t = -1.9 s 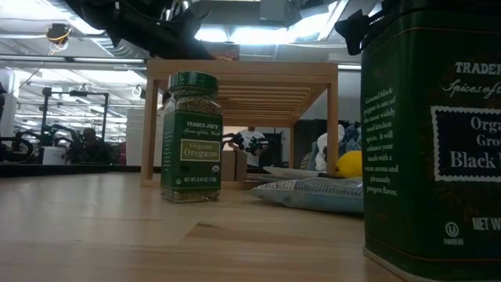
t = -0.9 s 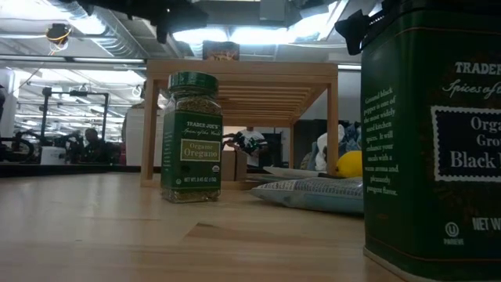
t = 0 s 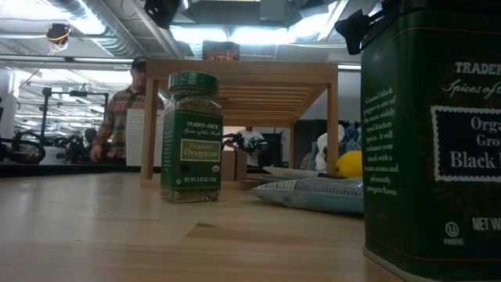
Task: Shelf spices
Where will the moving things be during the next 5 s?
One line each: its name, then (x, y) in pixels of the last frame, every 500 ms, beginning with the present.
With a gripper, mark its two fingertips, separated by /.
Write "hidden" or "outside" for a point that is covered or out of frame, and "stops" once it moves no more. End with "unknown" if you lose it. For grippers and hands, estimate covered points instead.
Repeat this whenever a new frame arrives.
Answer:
robot's left gripper: outside (255, 12)/outside (287, 1)/outside (365, 15)/outside (405, 53)/(447, 10) (423, 64)/(476, 14) (470, 36)/outside (466, 27)/outside (439, 12)/outside (435, 17)/outside (435, 18)/outside
robot's right gripper: outside/(336, 21) outside/(330, 28) (367, 1)/(328, 32) (368, 0)/(328, 32) (368, 0)/(328, 32) outside/(328, 31) outside/(328, 31) outside/(329, 32) outside/(389, 39) outside/(460, 42) outside/(468, 109)

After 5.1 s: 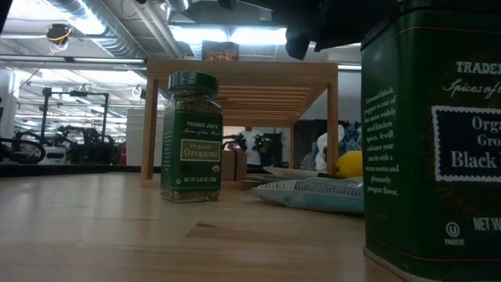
light blue packet: (321, 195) (321, 195) (321, 195) (321, 195) (319, 195) (318, 195) (313, 196) (308, 196) (305, 197) stops
robot's left gripper: (434, 18)/outside (434, 19)/outside (434, 19)/outside (427, 32)/outside (393, 80)/(432, 64) (399, 87)/(440, 66) (421, 90)/(471, 63) (424, 91)/(476, 61) (423, 89)/(472, 61) (425, 85)/(470, 61) (410, 91)/(449, 76)
robot's right gripper: outside/(469, 122) outside/(471, 127) outside/(422, 134) (471, 161)/(386, 173) (459, 153)/(373, 163) (426, 137)/(352, 154) (408, 144)/(344, 159) (381, 179)/(315, 181) (370, 170)/(311, 175) (364, 164)/(309, 171) (387, 113)/(332, 135)

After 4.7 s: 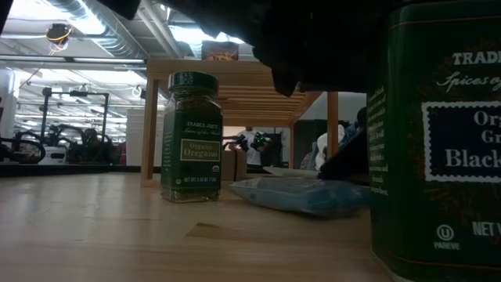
white spice bottle: hidden hidden (391, 147) (385, 47) (332, 6) (279, 32) (261, 49) (261, 50) stops
robot's left gripper: (419, 90)/(462, 70) (410, 92)/(448, 78) (405, 94)/(442, 82) outside outside (267, 29)/(277, 23) (260, 50)/(268, 44) (259, 50)/(269, 43) (263, 40)/(279, 28) outside outside
robot's right gripper: (373, 150)/(317, 162) (392, 103)/(334, 130) (452, 37)/(375, 78) outside/(457, 8) outside/(458, 43) outside/(457, 54) outside/(456, 54) outside/(457, 54) outside/(458, 55) outside/(461, 58) outside/(462, 53)

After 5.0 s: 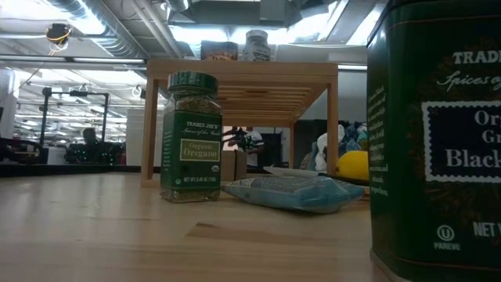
oregano jar with green lid: (192, 137) (192, 137) (192, 137) (193, 138) (187, 141) (189, 140) (193, 138) (212, 79) (232, 21) (228, 17) (218, 27)
robot's left gripper: outside (129, 82)/(115, 91) (161, 122)/(174, 142) (189, 154)/(212, 173) (194, 152)/(216, 174) (203, 156)/(228, 175) (207, 162)/(221, 174) (225, 125)/(240, 133) (244, 20)/(256, 15) (252, 48)/(262, 44) (230, 64)/(240, 63)

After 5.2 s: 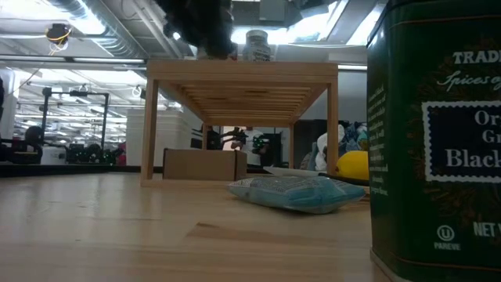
oregano jar with green lid: (214, 31) (215, 34) (215, 38) (214, 44) stops
robot's left gripper: (222, 54)/(231, 51) (227, 55)/(234, 49) (230, 64)/(237, 57) (226, 72)/(232, 64) (226, 71)/(236, 59) (240, 39)/(250, 23) (236, 6)/outside outside outside (169, 54)/(120, 2) (203, 76)/(164, 29)
robot's right gripper: outside/(468, 53) outside/(464, 51) outside/(464, 50) outside/(465, 50) outside/(465, 50) outside/(465, 51) outside/(466, 51) outside/(471, 54) outside/(477, 41) outside/(494, 20) outside/(459, 17)

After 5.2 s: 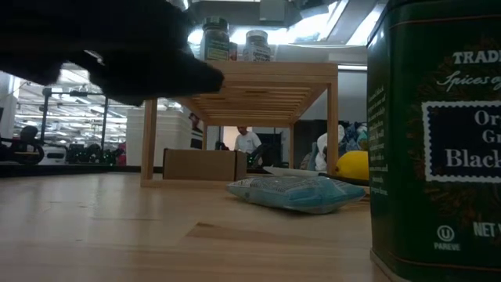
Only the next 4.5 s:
green black pepper tin: (450, 141) (451, 141) (452, 140) (452, 140) (452, 140) (446, 141) (428, 123) (401, 45) hidden (276, 17)
robot's left gripper: (222, 80)/(193, 38) (225, 103)/(188, 70) (222, 103)/(182, 67) (214, 101)/(165, 59) (213, 103)/(163, 61) (213, 103)/(163, 60) (213, 103)/(164, 59) (213, 102)/(164, 58) (208, 100)/(151, 53) (184, 89)/(84, 27)
robot's right gripper: outside/(436, 25) outside/(458, 29) outside/(439, 40) outside/(412, 64) outside/(415, 117) outside/(372, 141) (377, 129)/(350, 147) outside/(314, 2) outside (256, 5)/(256, 14)

